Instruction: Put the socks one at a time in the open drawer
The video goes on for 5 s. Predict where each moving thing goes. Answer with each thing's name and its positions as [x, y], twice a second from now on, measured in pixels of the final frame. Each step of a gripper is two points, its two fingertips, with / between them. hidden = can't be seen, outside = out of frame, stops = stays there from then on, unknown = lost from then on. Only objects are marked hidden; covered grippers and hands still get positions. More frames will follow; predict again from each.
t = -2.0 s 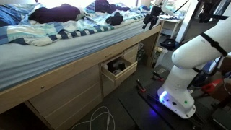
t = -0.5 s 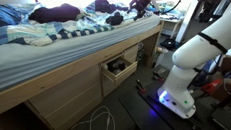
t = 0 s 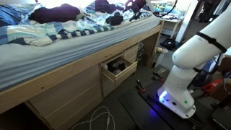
black sock bundle: [116, 21] [116, 21] [116, 21] [116, 21] [116, 20] [116, 20] [116, 19] [118, 20] [120, 26] [121, 31] [121, 33]
gripper: [129, 21]/[123, 13] [118, 23]/[111, 15] [118, 22]/[111, 14] [119, 20]/[113, 12] [117, 24]/[111, 16] [116, 25]/[112, 20] [116, 21]/[114, 19] [117, 21]/[115, 19] [120, 29]/[117, 27] [120, 36]/[118, 34] [121, 37]/[119, 35]

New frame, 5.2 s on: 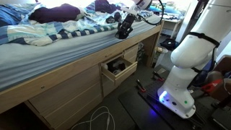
black sock bundle: [122, 34] [123, 41] [125, 47] [125, 51] [126, 54] [127, 56] [126, 58] [126, 59] stops
gripper: [121, 37]/[119, 36] [122, 44]/[120, 42] [123, 50]/[121, 48] [124, 53]/[122, 52] [124, 57]/[123, 56] [125, 58]/[123, 57] [124, 61]/[123, 60] [124, 62]/[122, 61] stops

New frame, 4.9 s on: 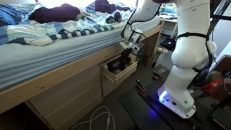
black sock bundle: [125, 60] [125, 60] [123, 63] [120, 67] stops
gripper: [123, 63]/[122, 62] [123, 63]/[122, 62] [124, 64]/[122, 61] [125, 64]/[122, 60] [127, 61]/[123, 57] [131, 56]/[124, 52] [131, 48]/[123, 43] [128, 37]/[120, 31] [125, 23]/[117, 16] [121, 15]/[114, 8] [118, 15]/[112, 9]

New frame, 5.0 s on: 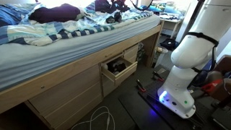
gripper: [118, 15]/[112, 9] [119, 18]/[113, 12] [115, 24]/[109, 19] [115, 21]/[109, 15] [116, 24]/[110, 18] [113, 22]/[110, 19] [114, 21]/[110, 17] [114, 21]/[111, 18] [118, 18]/[112, 13] [118, 18]/[112, 13] [114, 19]/[109, 14]

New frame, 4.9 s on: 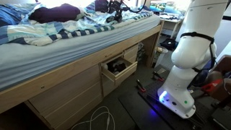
grey and black sock ball: [110, 19] [110, 19] [111, 18] [115, 18] [117, 26] [118, 32] [119, 38] [120, 43] [122, 48] [123, 51] [122, 55]
gripper: [115, 18]/[109, 13] [112, 21]/[109, 18] [111, 16]/[110, 16] [116, 15]/[115, 15] [117, 23]/[116, 22] [119, 34]/[118, 34] [121, 42]/[120, 42] [121, 43]/[120, 42] [122, 45]/[121, 45] [123, 51]/[123, 50] [123, 54]/[122, 53]

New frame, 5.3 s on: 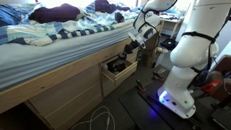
grey and black sock ball: [122, 56] [121, 56] [121, 57] [120, 61] [119, 64] stops
gripper: [123, 55]/[123, 55] [122, 55]/[122, 55] [122, 56]/[122, 56] [122, 56]/[122, 55] [122, 57]/[122, 53] [125, 59]/[123, 54] [127, 55]/[123, 49] [128, 43]/[124, 37] [126, 27]/[121, 21] [124, 18]/[120, 12] [121, 19]/[118, 13]

